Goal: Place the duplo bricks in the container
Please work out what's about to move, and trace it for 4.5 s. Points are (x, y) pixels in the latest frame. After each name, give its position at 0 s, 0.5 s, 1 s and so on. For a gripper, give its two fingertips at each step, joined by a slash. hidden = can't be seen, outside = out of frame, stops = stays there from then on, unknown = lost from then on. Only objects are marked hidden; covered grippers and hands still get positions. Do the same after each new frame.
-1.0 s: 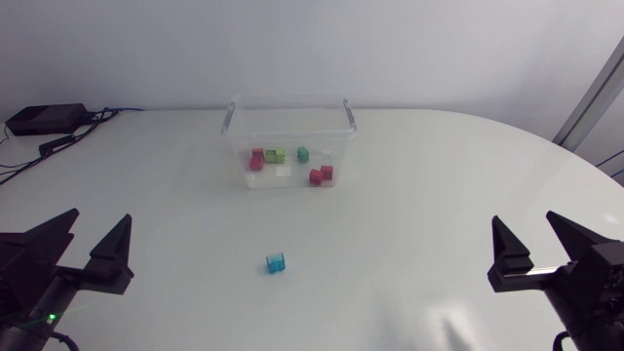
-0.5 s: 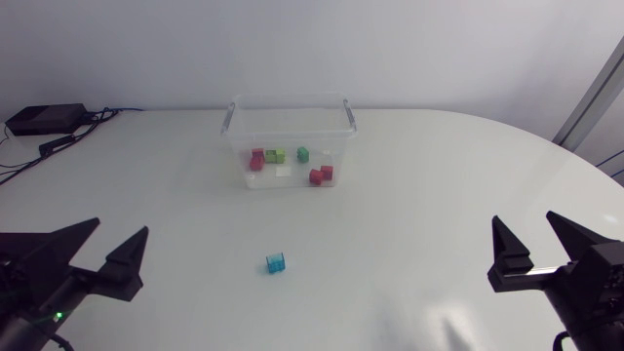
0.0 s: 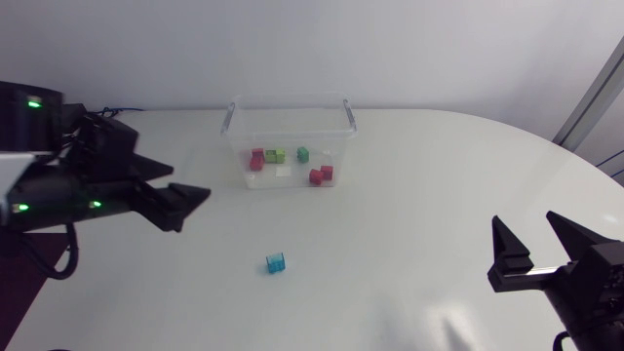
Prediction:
translucent blue duplo brick: (276, 262) (276, 262) hidden hidden hidden hidden (261, 133) (279, 169) stops
lime green duplo brick: (280, 156) (280, 156) (280, 156) (280, 156) (280, 156) (280, 156) (285, 156) (293, 156) stops
left gripper: (174, 170)/(211, 191) (239, 228)/(261, 258) (249, 237)/(267, 262) (259, 246)/(272, 265) (262, 231)/(274, 248) (237, 123)/(258, 145) (211, 62)/(241, 88) (170, 80)/(210, 104) (113, 128)/(164, 143) (85, 167)/(139, 176)

